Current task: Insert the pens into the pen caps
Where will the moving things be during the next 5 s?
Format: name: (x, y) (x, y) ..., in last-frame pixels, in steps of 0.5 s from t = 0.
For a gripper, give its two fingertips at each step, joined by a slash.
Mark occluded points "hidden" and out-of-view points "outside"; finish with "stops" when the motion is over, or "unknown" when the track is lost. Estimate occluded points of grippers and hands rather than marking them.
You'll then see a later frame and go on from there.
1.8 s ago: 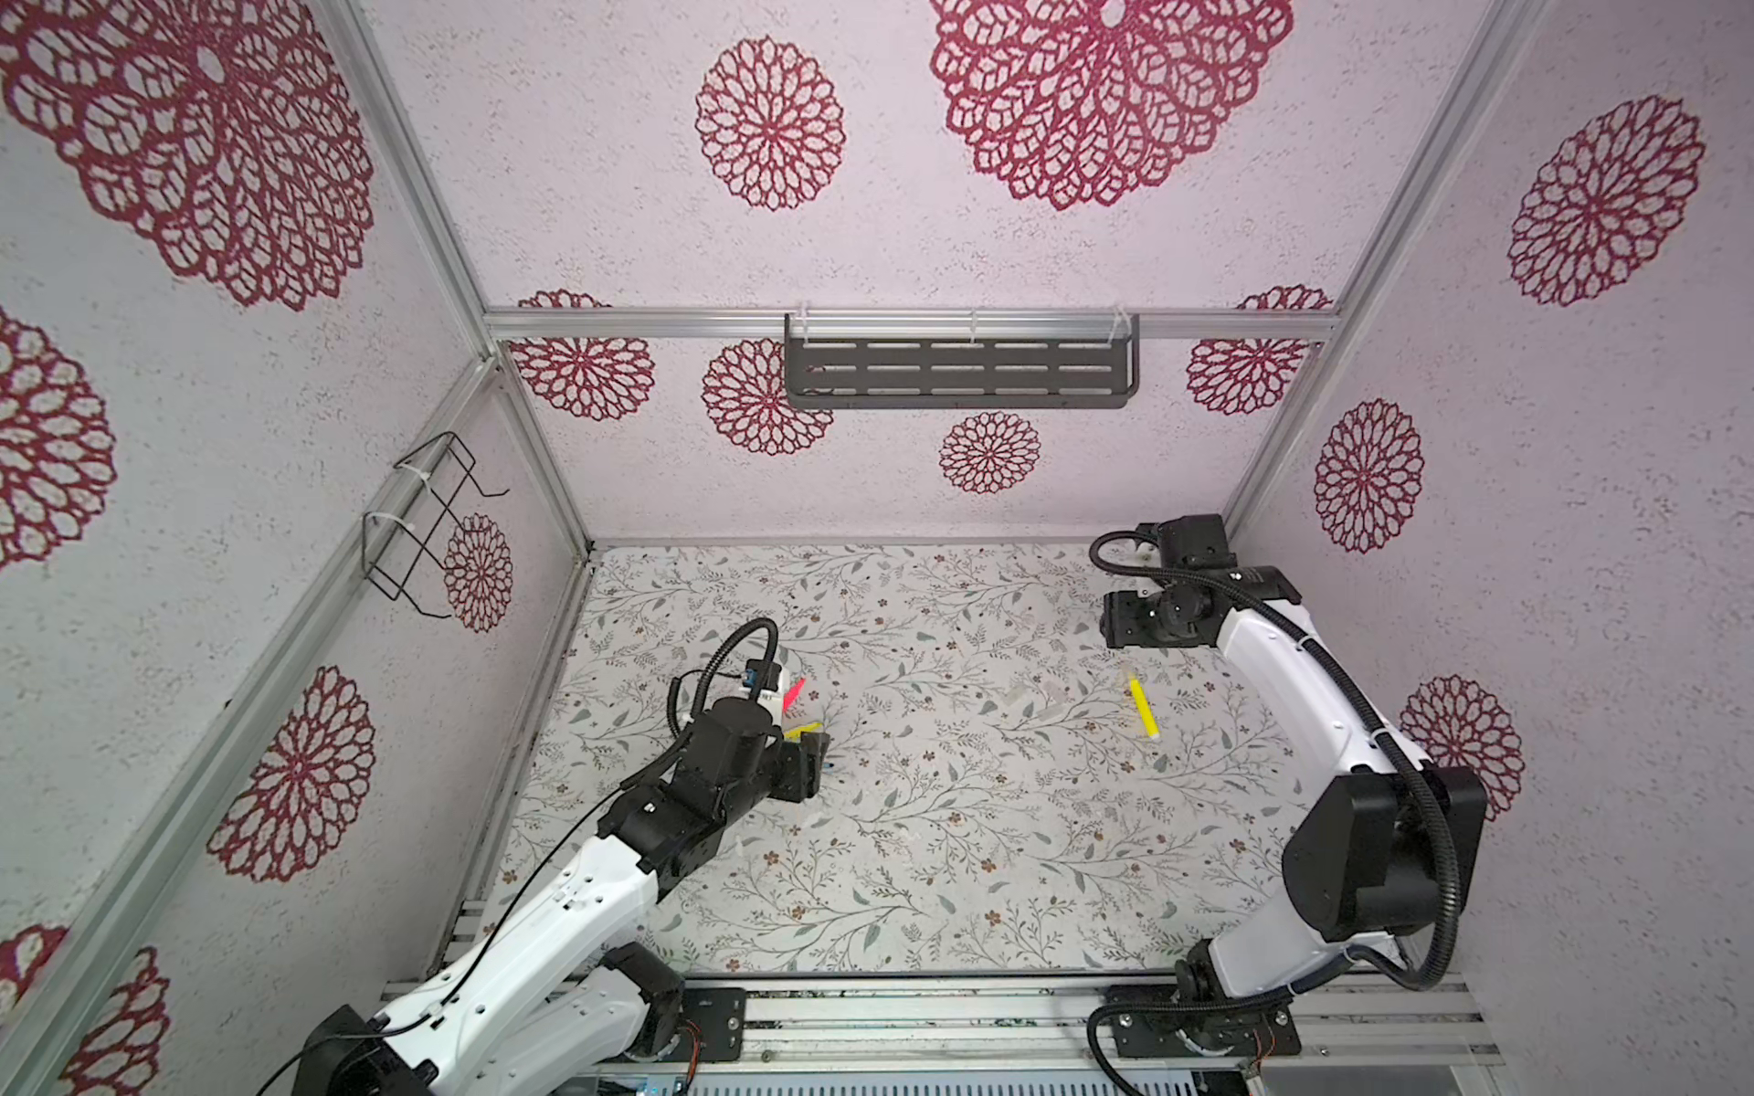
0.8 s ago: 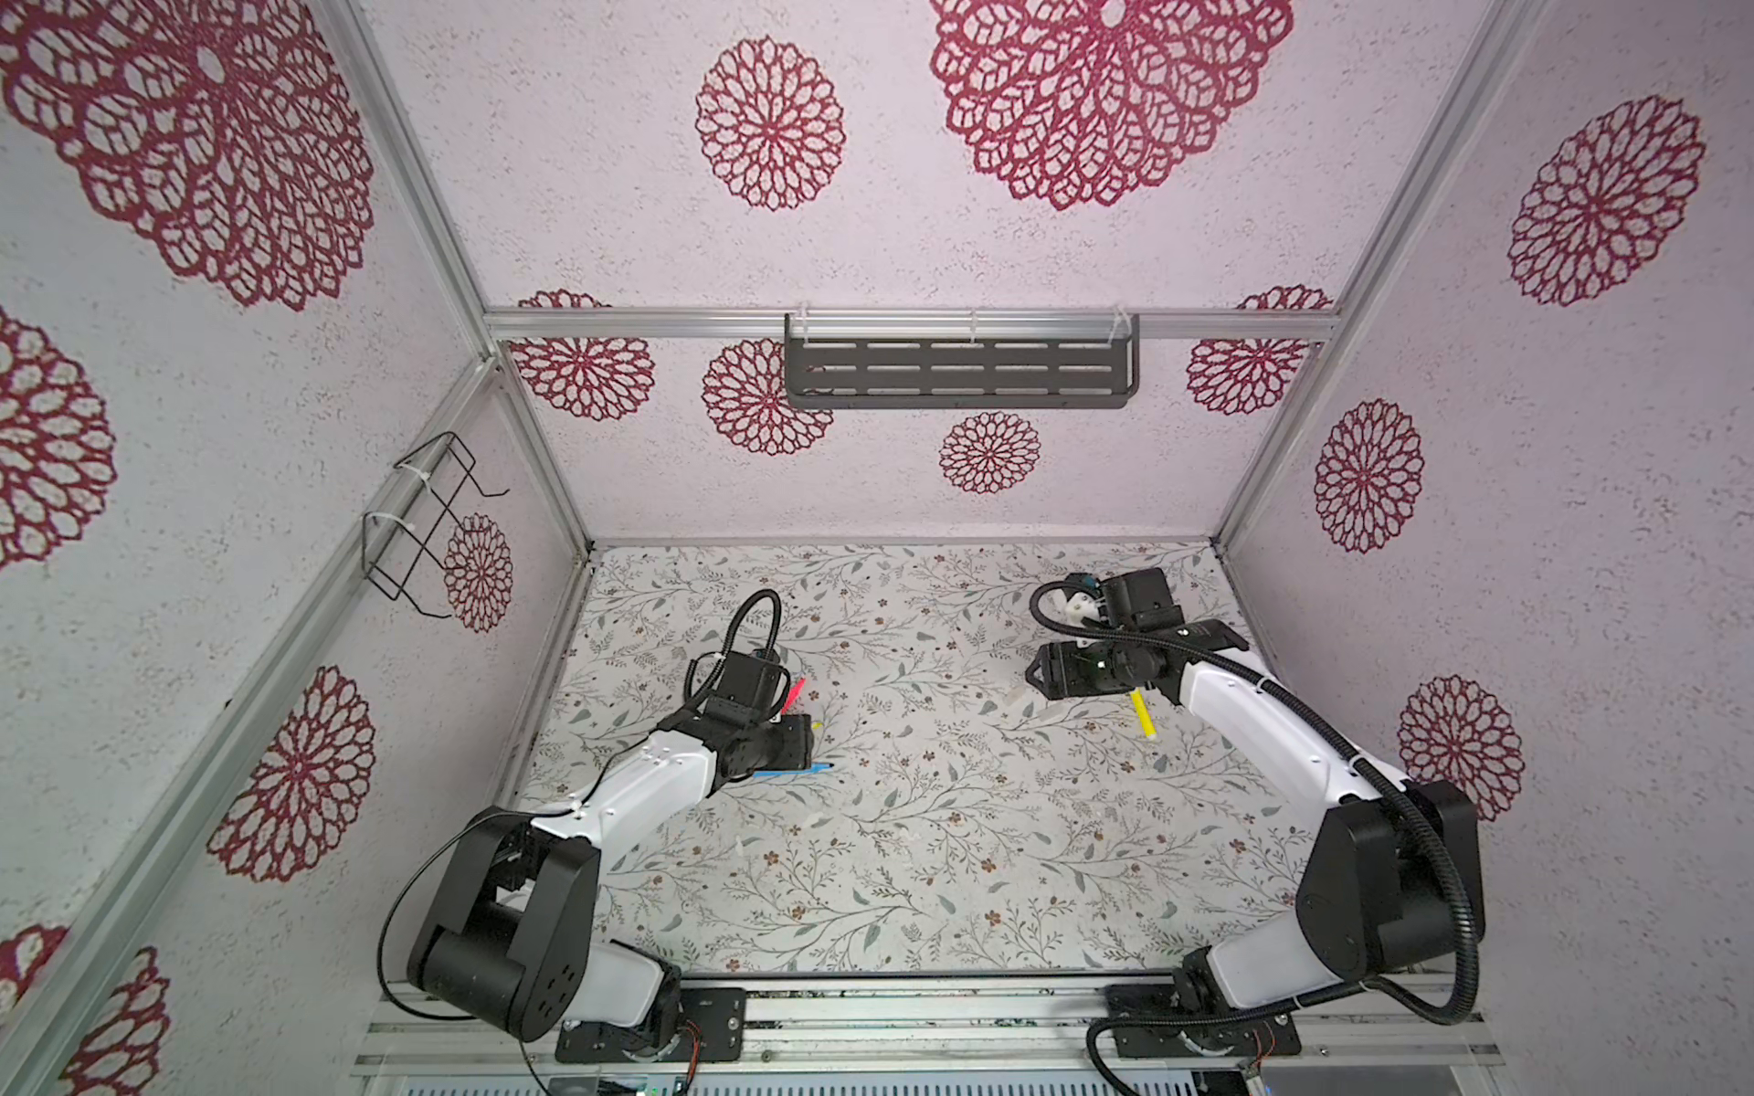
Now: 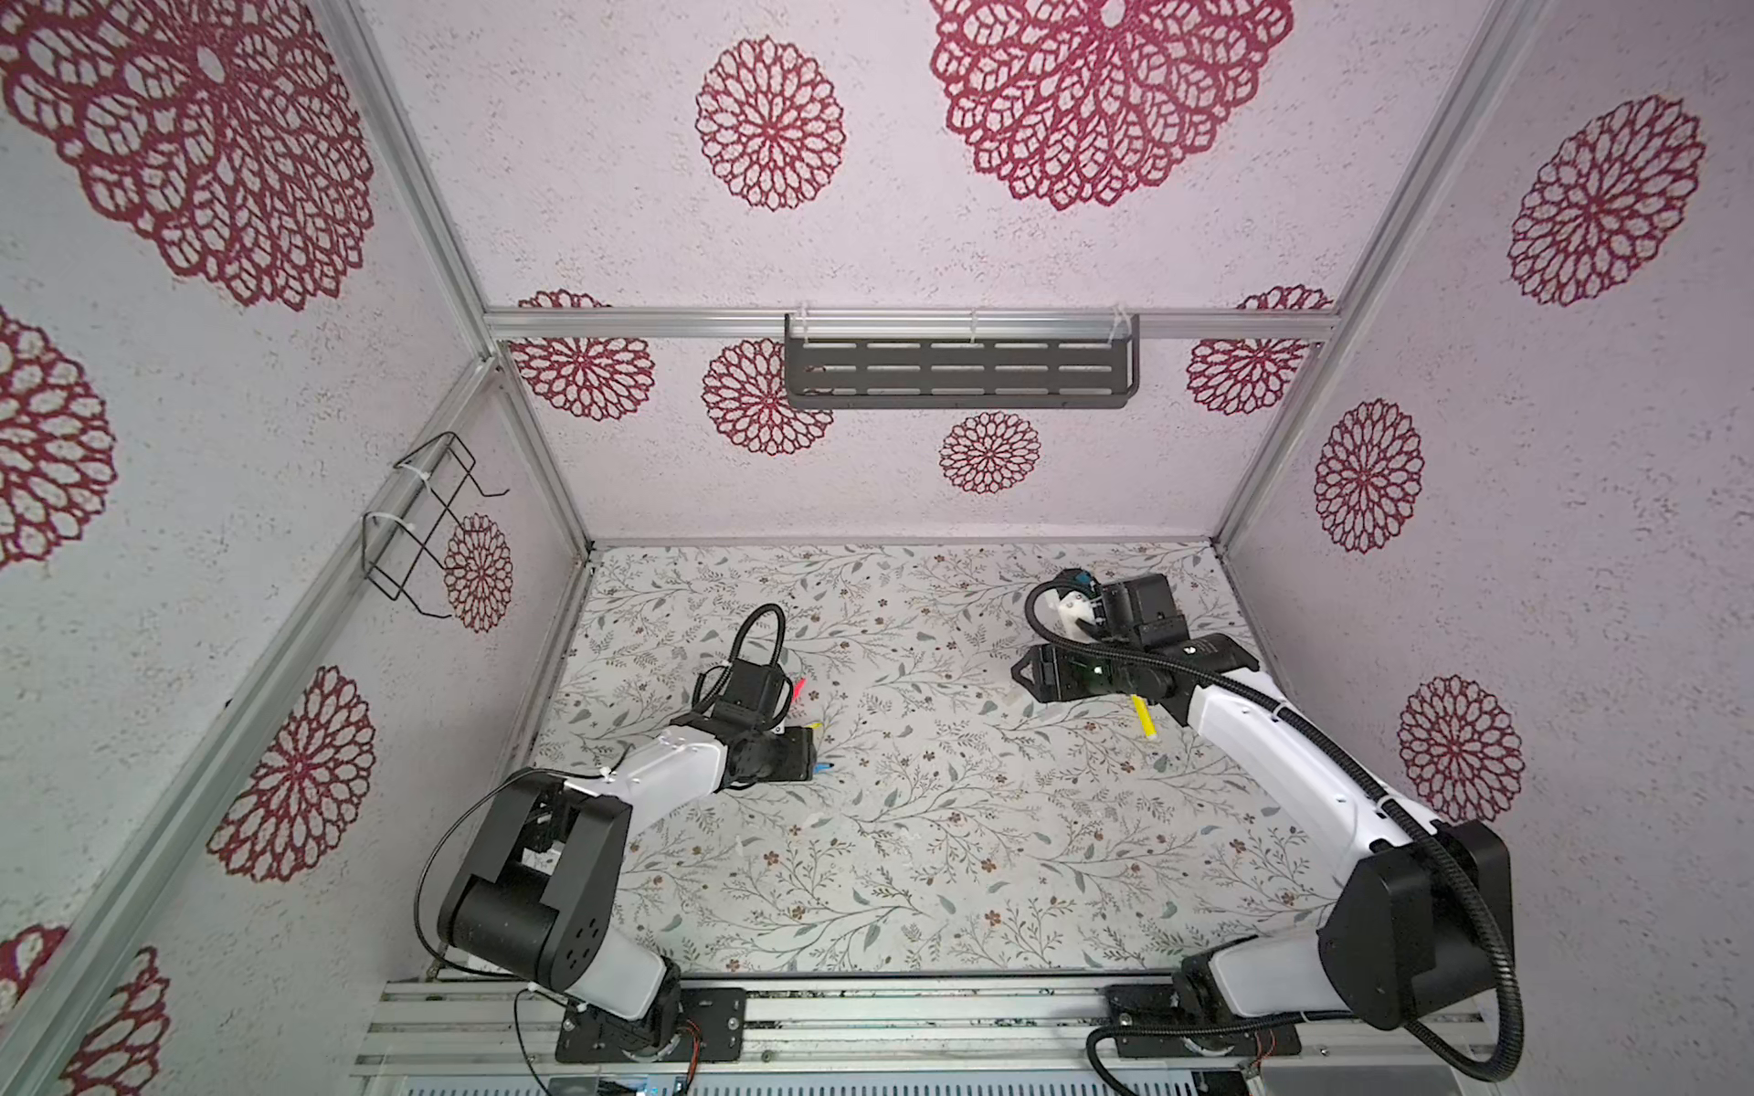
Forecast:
blue pen: (792, 770) (797, 780) (801, 790) (806, 800) (814, 805) (828, 812) (841, 817) (841, 817) hidden (867, 795) (898, 761)
robot's left gripper: (776, 761)/(814, 759) (787, 769)/(824, 766) (803, 787)/(840, 786) (813, 791)/(845, 791) (823, 790)/(854, 794) (831, 792)/(846, 794) (837, 791)/(866, 793) (828, 825)/(856, 829) (841, 832)/(851, 834) (860, 818)/(870, 820) (903, 772)/(912, 775)
robot's right gripper: (1014, 673)/(1052, 668) (1016, 676)/(1054, 670) (1020, 674)/(1059, 668) (1023, 675)/(1062, 668) (1028, 676)/(1067, 669) (1036, 678)/(1076, 671) (1037, 677)/(1077, 670) (1038, 681)/(1078, 674) (1043, 677)/(1084, 670) (1019, 715)/(1054, 708) (962, 744)/(987, 728)

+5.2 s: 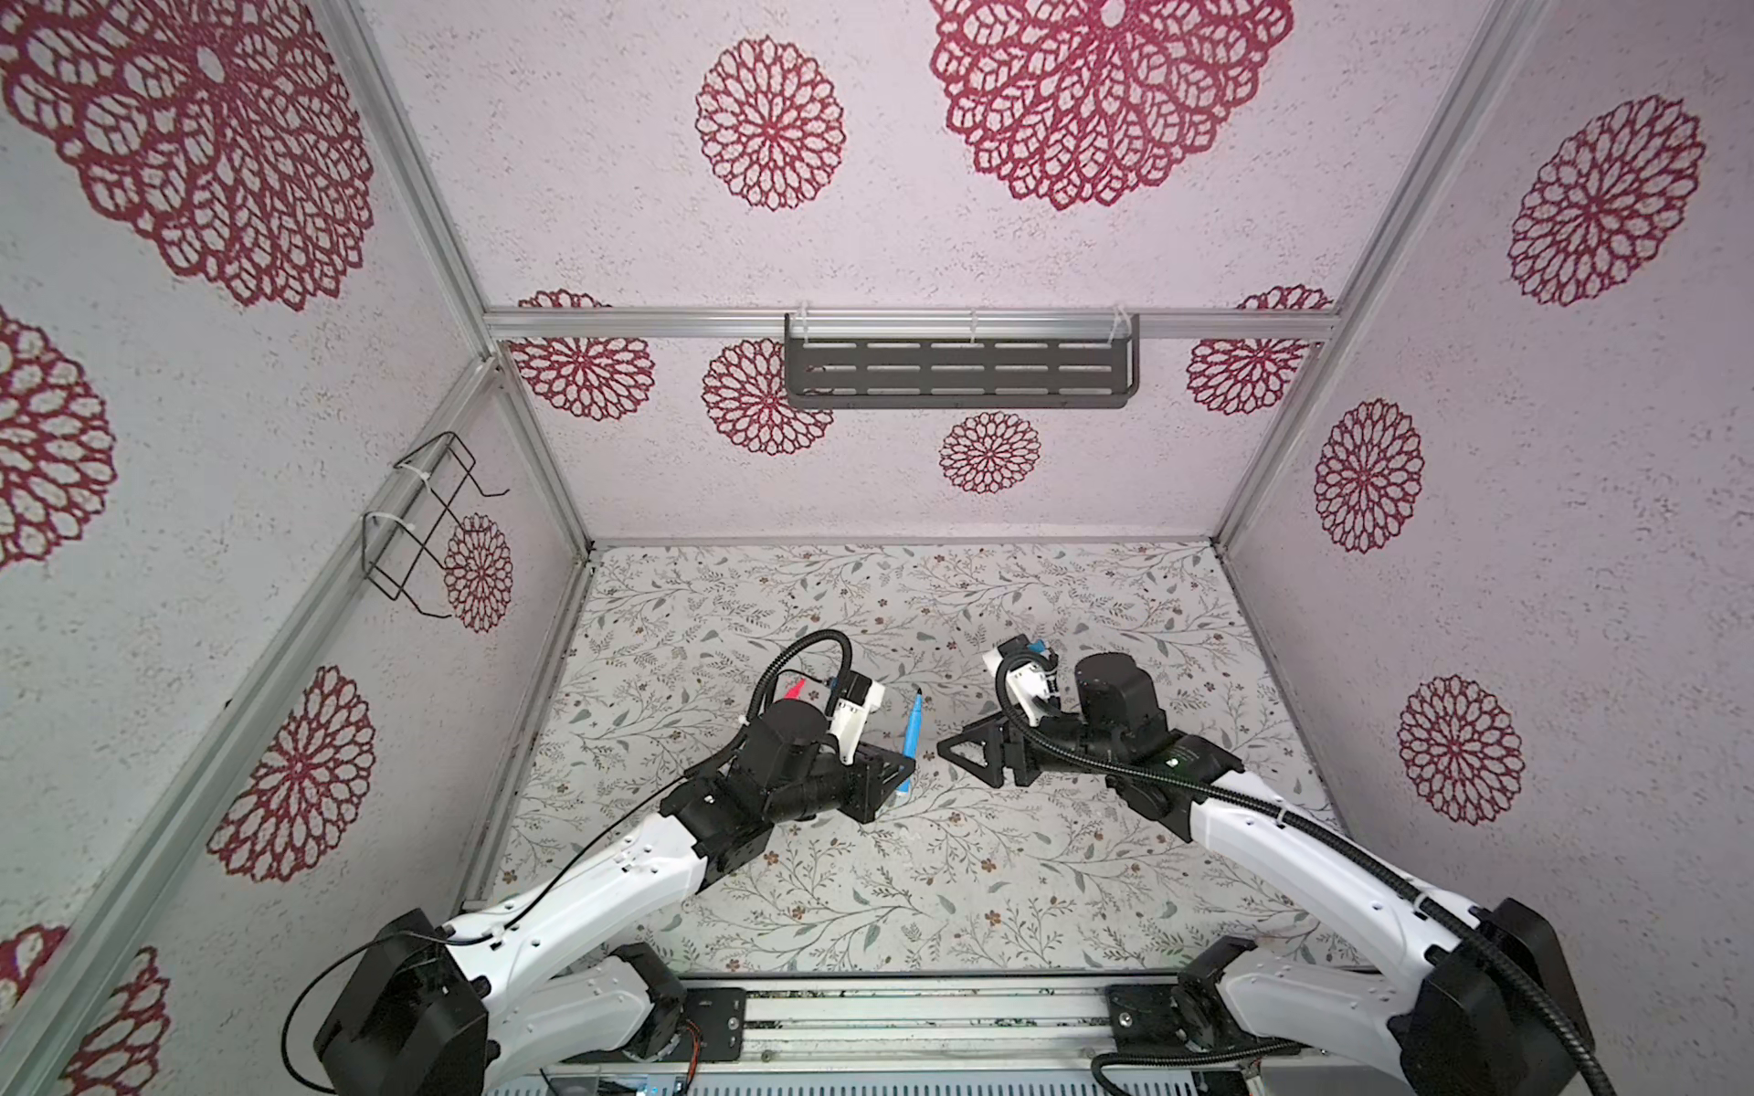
blue pen: (910, 748) (910, 745) (910, 743) (907, 740) (904, 743) (899, 743) (865, 745) (852, 745) (847, 751) stops
robot's left gripper: (905, 765)/(913, 768) (905, 767)/(912, 771) (906, 764)/(913, 767) (903, 761)/(927, 773) (914, 774)/(927, 781) (907, 776)/(916, 780) (869, 776)/(879, 779) (854, 775)/(864, 777) stops
robot's right gripper: (940, 749)/(963, 733) (901, 735)/(920, 720) (895, 732)/(903, 727) (894, 727)/(898, 724) (891, 735)/(895, 732) (887, 739)/(904, 727) (959, 681)/(1009, 673) (1037, 651)/(1094, 663) (1057, 673)/(1100, 705) (1058, 678)/(1085, 707) (1049, 700)/(1069, 722)

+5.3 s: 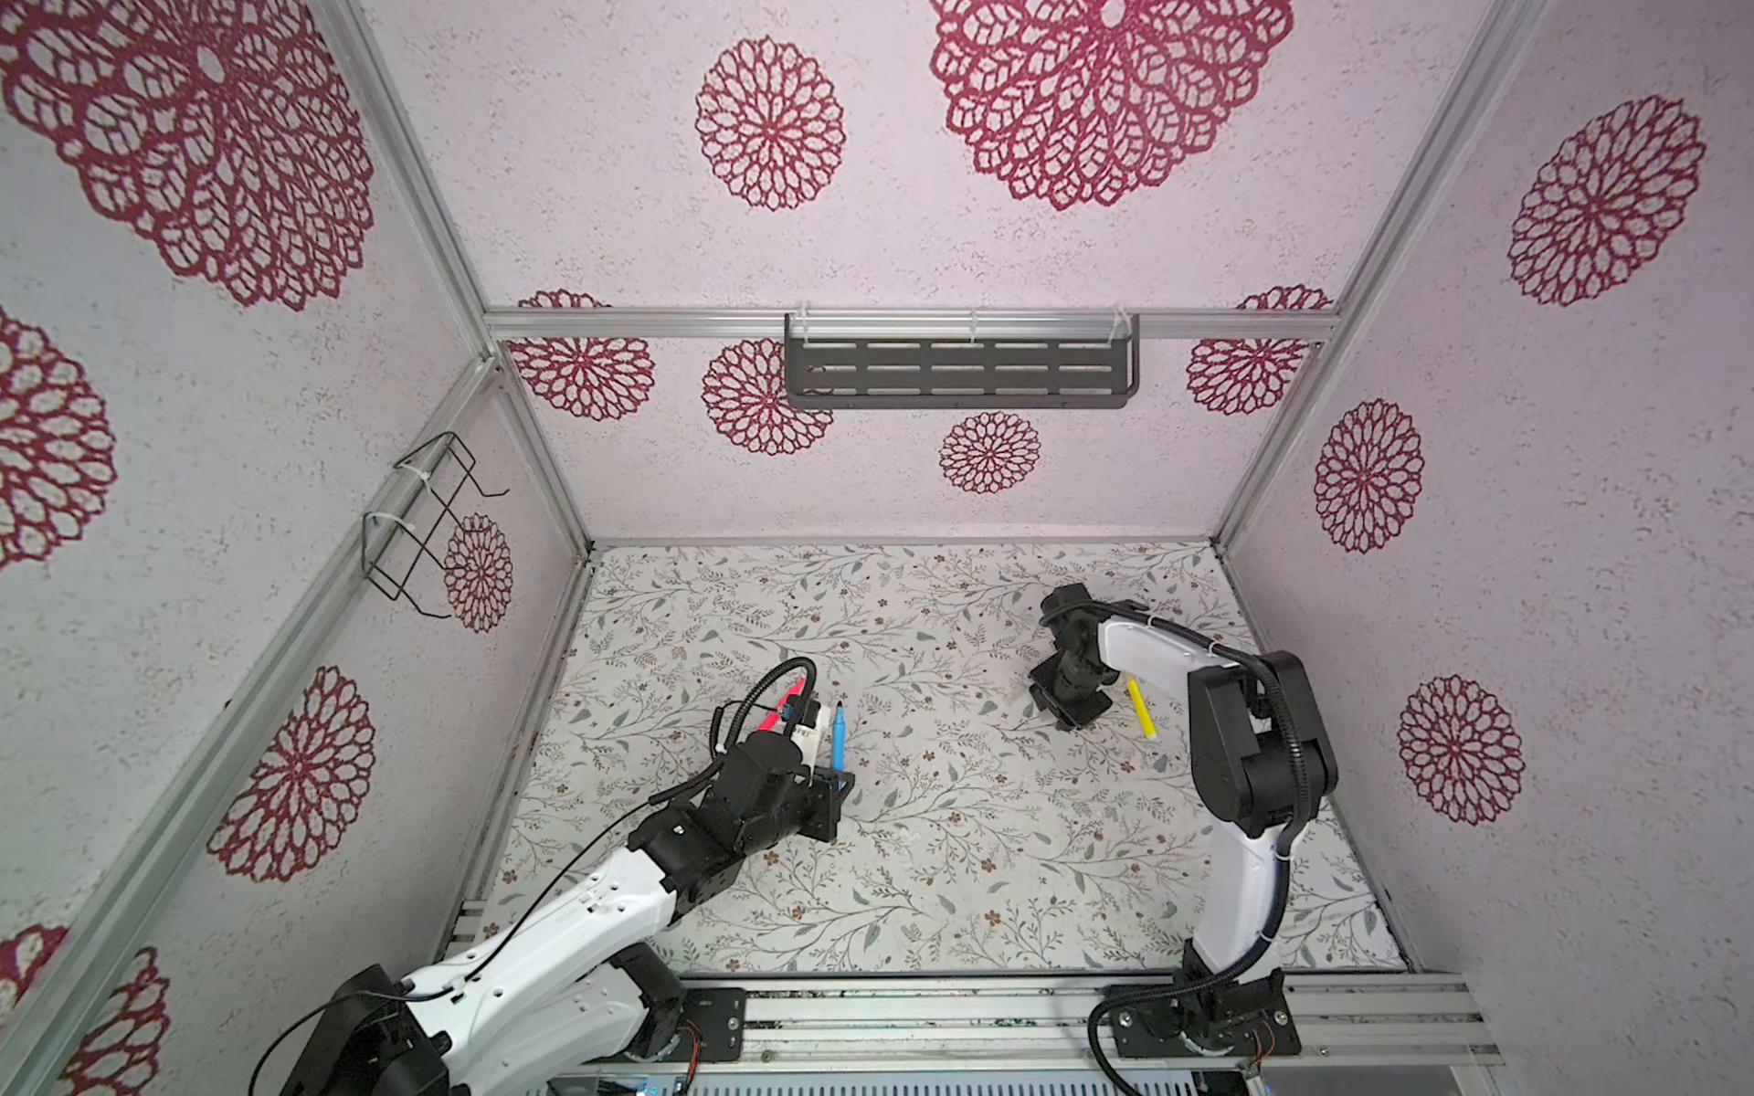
blue pen: (836, 745) (834, 745) (833, 745) (831, 741) (855, 737) (900, 727) (943, 710) (955, 710) stops
clear pen cap: hidden hidden hidden hidden hidden (995, 610) (984, 611) (975, 623) (970, 637) (970, 652) (970, 666)
robot's left gripper: (840, 778)/(850, 780) (838, 777)/(848, 779) (835, 776)/(846, 778) (834, 775)/(845, 778) (845, 765)/(855, 768) (911, 756)/(920, 761) (956, 737)/(964, 744) (969, 736)/(977, 744) stops
robot's right gripper: (1046, 707)/(1063, 726) (1046, 704)/(1061, 720) (1051, 709)/(1057, 715) (1051, 712)/(1058, 718) (1026, 638)/(1031, 643) (997, 600)/(1001, 600) (984, 602)/(987, 597) (974, 621)/(977, 615) (970, 630)/(972, 624) (969, 643)/(970, 637) (966, 657)/(968, 651)

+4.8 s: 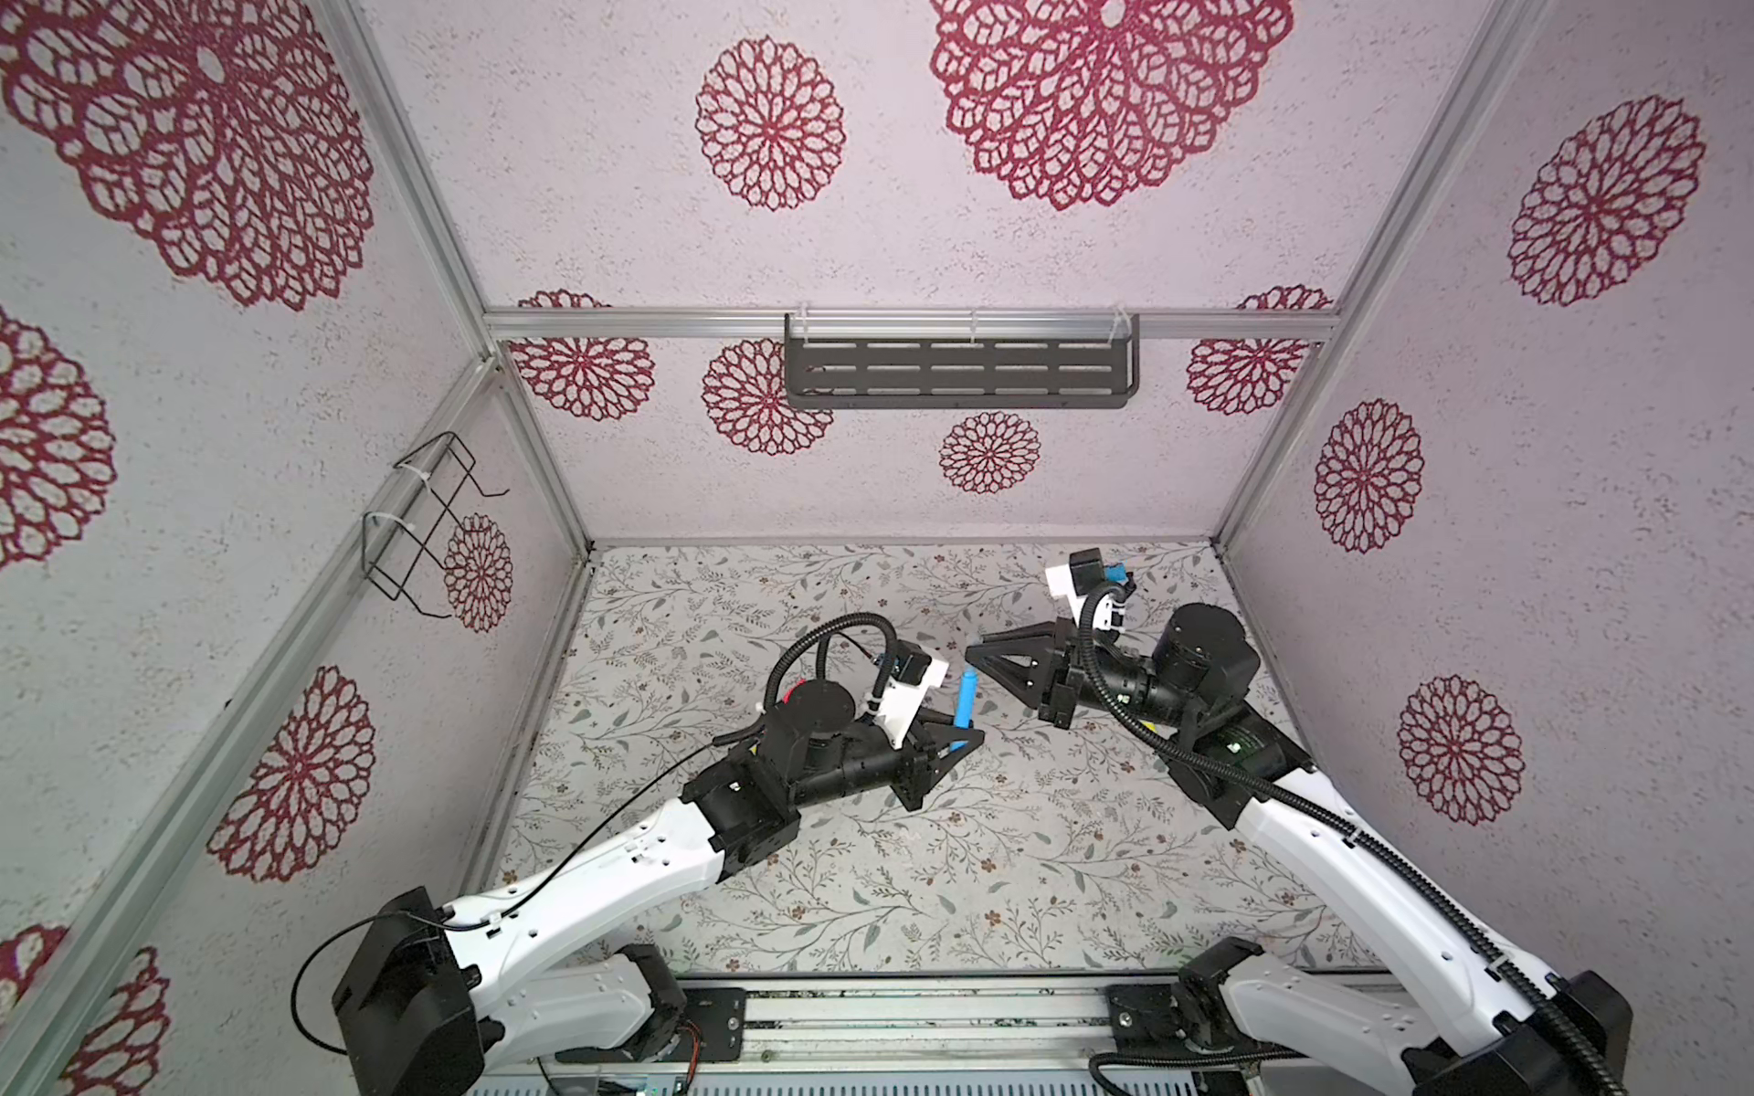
blue pen: (965, 710) (965, 721) (957, 718) (950, 716) (947, 716) (954, 718) (956, 721) (955, 722) (951, 727) (946, 735) (939, 743)
clear pen cap: (970, 660) (970, 674) (963, 669) (955, 664) (953, 664) (960, 669) (963, 672) (963, 676) (959, 684) (955, 694) (950, 702)
robot's left gripper: (974, 730)/(982, 738) (975, 735)/(983, 745) (969, 735)/(977, 744) (960, 734)/(968, 743) (958, 734)/(966, 743) (961, 740)/(969, 748) (963, 740)/(972, 749) (961, 743)/(970, 751) (956, 746)/(964, 755) (948, 752)/(957, 761) (940, 758)/(949, 766)
robot's right gripper: (967, 652)/(969, 646) (968, 665)/(969, 658) (991, 686)/(1004, 630) (1009, 645)/(1048, 619) (984, 594)/(1024, 576) (960, 607)/(991, 590) (943, 636)/(968, 618) (938, 647)/(946, 641) (935, 656)/(941, 651) (930, 667)/(938, 662) (928, 675)/(935, 670)

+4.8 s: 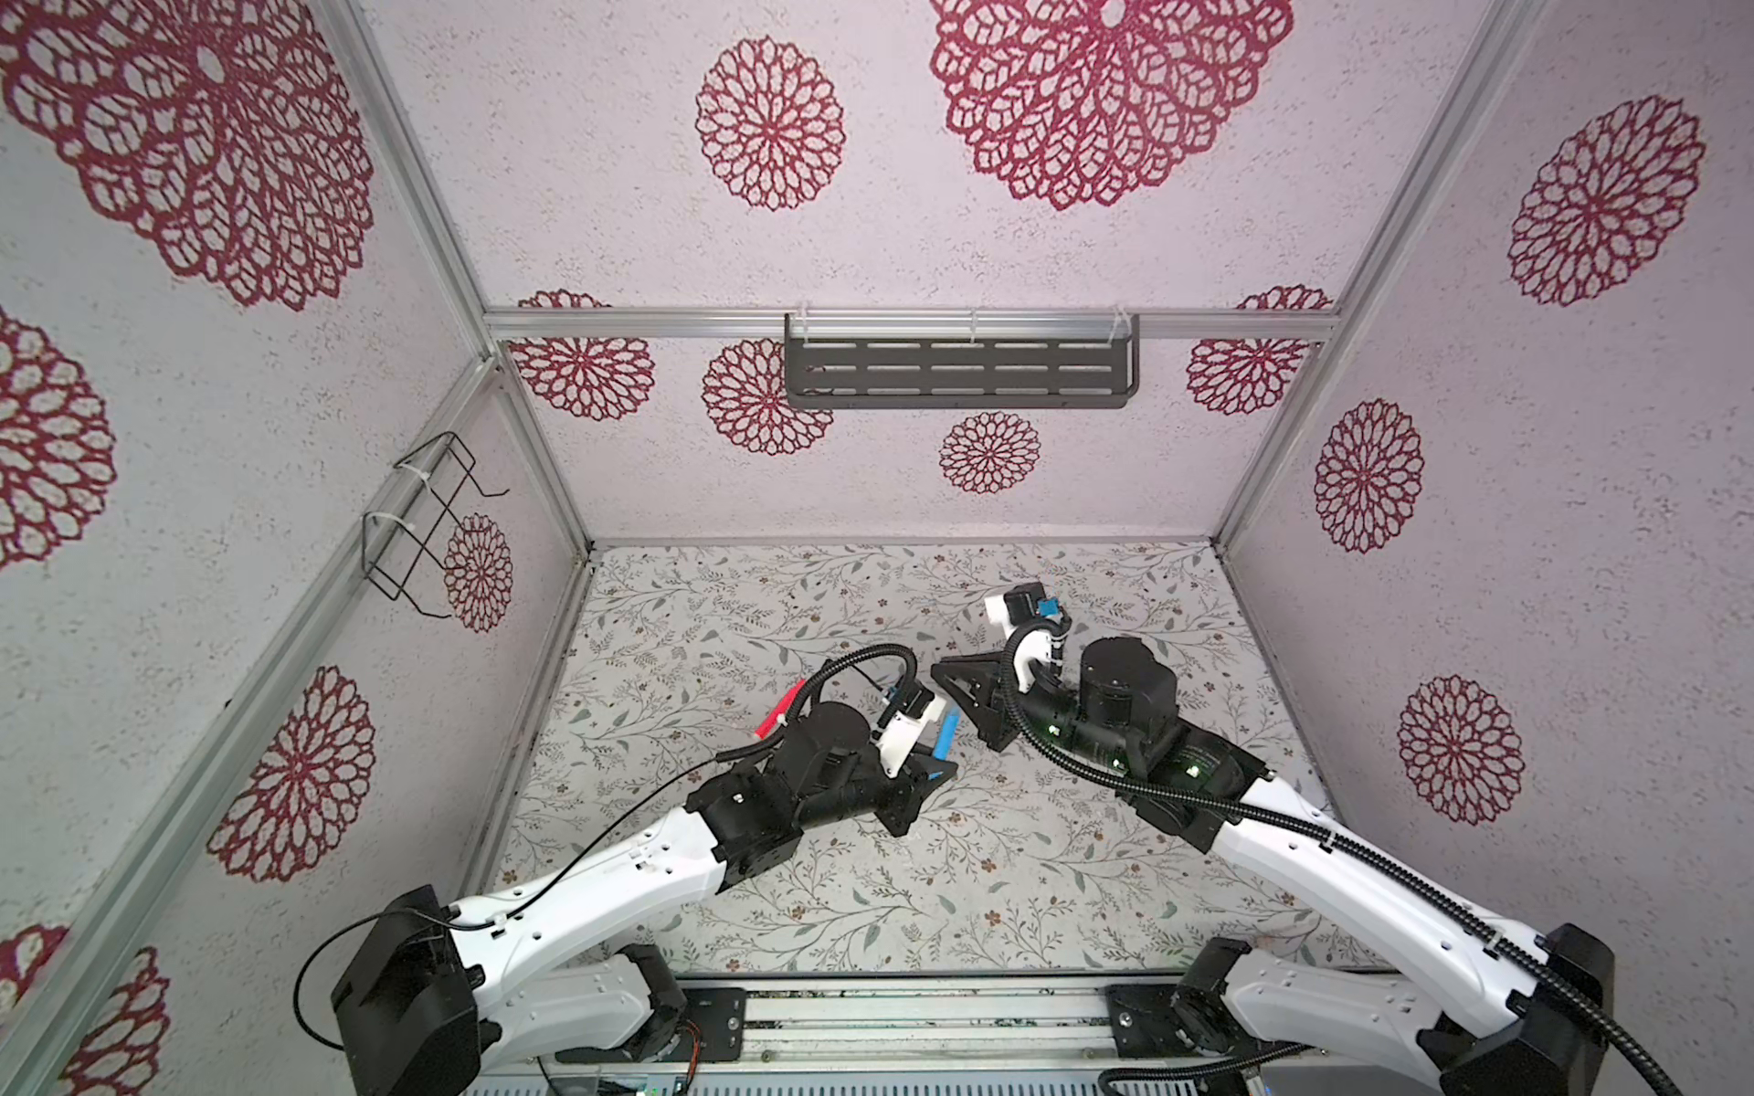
blue pen: (943, 740) (935, 748) (915, 748) (904, 756) (899, 762) (898, 762) (891, 757) (871, 706) (863, 696) (888, 707) (896, 707)
clear pen cap: (954, 699) (946, 707) (924, 710) (913, 718) (907, 723) (904, 724) (897, 720) (867, 661) (855, 649) (882, 660) (896, 663)
robot's left gripper: (944, 757)/(953, 765) (935, 763)/(944, 771) (919, 765)/(929, 772) (907, 770)/(916, 778) (903, 776)/(911, 784) (899, 778)/(908, 786) (895, 780)/(903, 787) (885, 713)/(894, 718) (879, 707)/(888, 712) (901, 719)/(910, 725) (912, 725)/(922, 732)
robot's right gripper: (931, 673)/(938, 668) (923, 682)/(930, 676) (898, 686)/(905, 681) (887, 694)/(895, 689) (885, 700)/(892, 695) (884, 701)/(891, 697) (882, 705)/(890, 701) (884, 751)/(931, 721) (940, 748)/(981, 712) (902, 737)/(936, 706) (892, 722)/(914, 701)

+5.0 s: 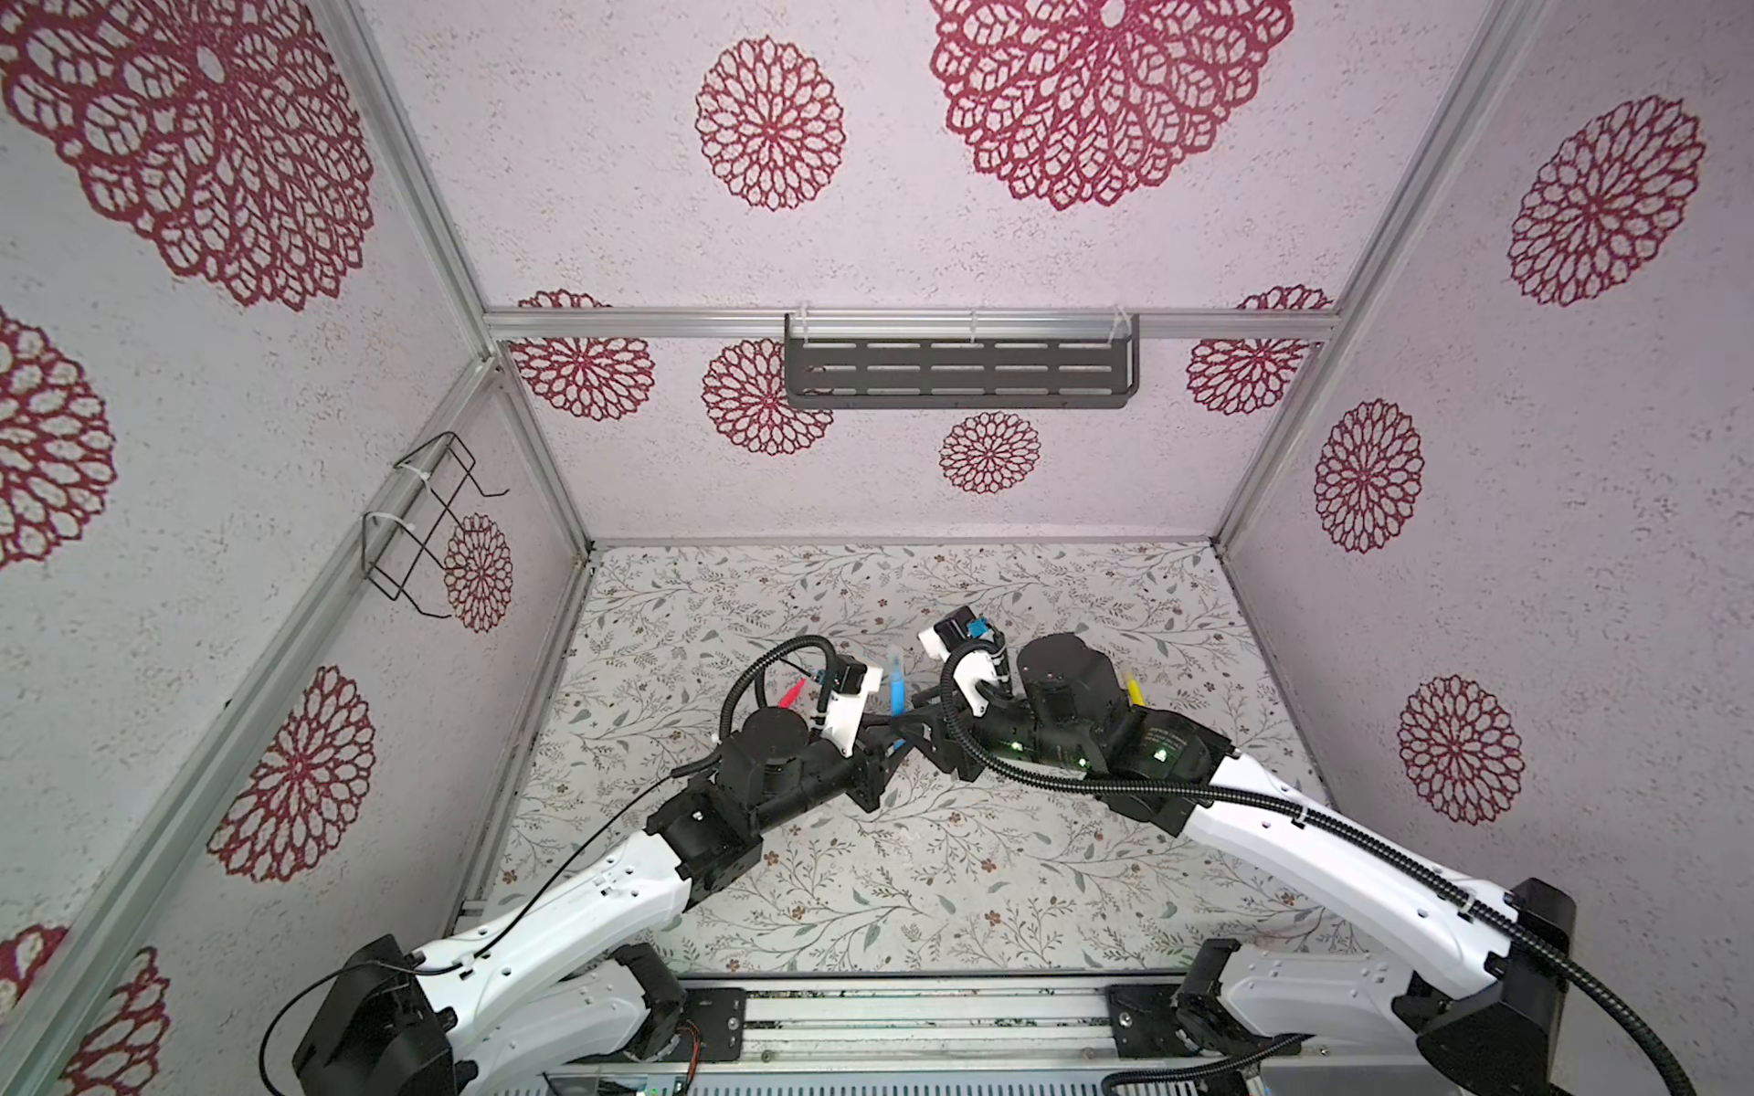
blue pen: (896, 707) (905, 705) (938, 695) (1024, 682) (1088, 704) (1111, 711) stops
clear pen cap: (896, 663) (903, 661) (935, 654) hidden hidden hidden hidden hidden (1113, 677) hidden hidden
robot's left gripper: (912, 725)/(922, 732) (921, 727)/(930, 734) (913, 719)/(945, 742) (894, 710)/(929, 732) (885, 707)/(921, 729) (877, 708)/(914, 730) (868, 715)/(904, 737) (862, 714)/(900, 736) (829, 703)/(892, 729) (737, 693)/(804, 690) (720, 709)/(779, 693)
robot's right gripper: (892, 722)/(914, 701) (897, 711)/(904, 704) (921, 695)/(930, 689) (1025, 665)/(1035, 663) (1088, 690)/(1098, 691) (1109, 699)/(1119, 699) (1123, 709)/(1132, 707) (1115, 700)/(1137, 696) (1093, 661)/(1121, 660) (1067, 667)/(1092, 666) (1055, 691)/(1078, 691)

